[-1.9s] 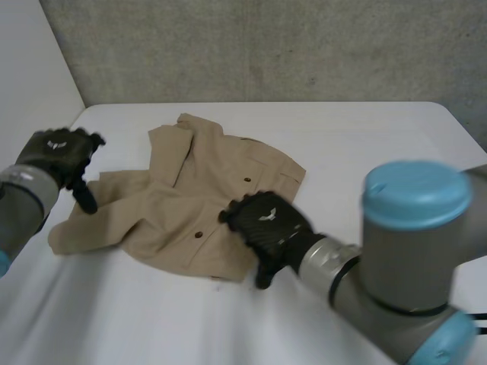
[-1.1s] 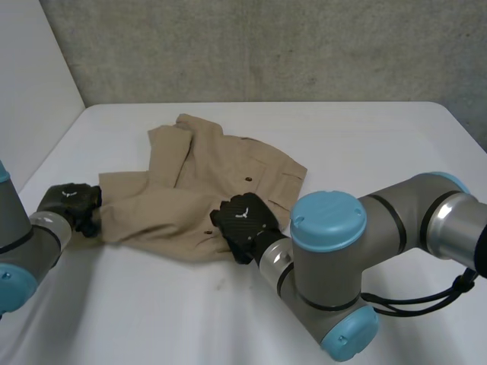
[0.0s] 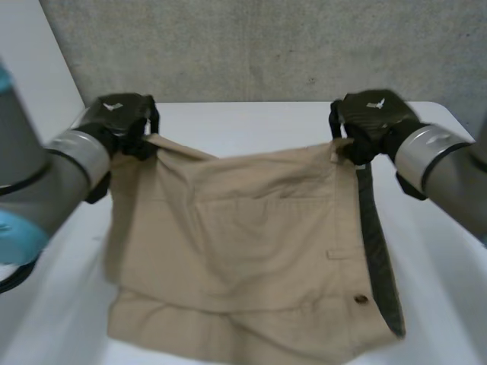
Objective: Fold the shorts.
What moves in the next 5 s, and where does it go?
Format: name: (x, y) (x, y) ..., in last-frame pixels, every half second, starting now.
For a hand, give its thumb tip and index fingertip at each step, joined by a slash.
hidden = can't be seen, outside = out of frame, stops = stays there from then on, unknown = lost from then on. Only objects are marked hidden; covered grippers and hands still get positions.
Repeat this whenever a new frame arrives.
khaki shorts: (251, 254) (253, 187) (255, 186) (254, 185) (251, 181) (250, 175) (249, 179) (248, 181) (253, 177) (255, 202) (261, 158)
left black-gloved robot hand: (153, 150)/(155, 133) (182, 106)/(182, 35) (183, 214)/(194, 148) (186, 285)/(202, 232) (191, 249)/(201, 216) (181, 223)/(186, 196) (191, 271)/(199, 234) (188, 276)/(196, 238) (172, 239)/(179, 216) (127, 206)/(139, 194) (108, 126)/(120, 114)
right black-gloved robot hand: (346, 151)/(336, 138) (338, 138)/(328, 78) (358, 208)/(339, 163) (349, 234)/(328, 200) (345, 215)/(328, 187) (345, 194)/(331, 175) (347, 196)/(338, 181) (347, 198)/(340, 184) (348, 197)/(342, 184) (375, 228)/(359, 211) (384, 167)/(370, 148)

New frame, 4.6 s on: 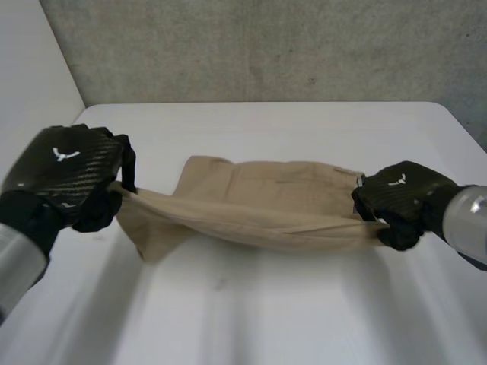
khaki shorts: (256, 208) (262, 145) (268, 82) (263, 221) (263, 228) (271, 218) (279, 207) (282, 204) (311, 208) (321, 214) (305, 220)
left black-gloved robot hand: (116, 199)/(130, 189) (106, 108)/(117, 95) (96, 17)/(104, 2) (131, 259)/(144, 249) (109, 210)/(126, 201) (152, 183)/(166, 170) (196, 157)/(206, 140) (205, 138)/(219, 86) (184, 187)/(199, 110) (190, 230)/(202, 156) (216, 241)/(226, 175)
right black-gloved robot hand: (382, 236)/(364, 217) (385, 150)/(371, 131) (388, 64)/(379, 44) (386, 252)/(368, 237) (408, 249)/(385, 234) (386, 219)/(367, 202) (363, 190)/(348, 170) (366, 174)/(353, 123) (421, 200)/(410, 160) (424, 224)/(412, 198) (377, 233)/(361, 195)

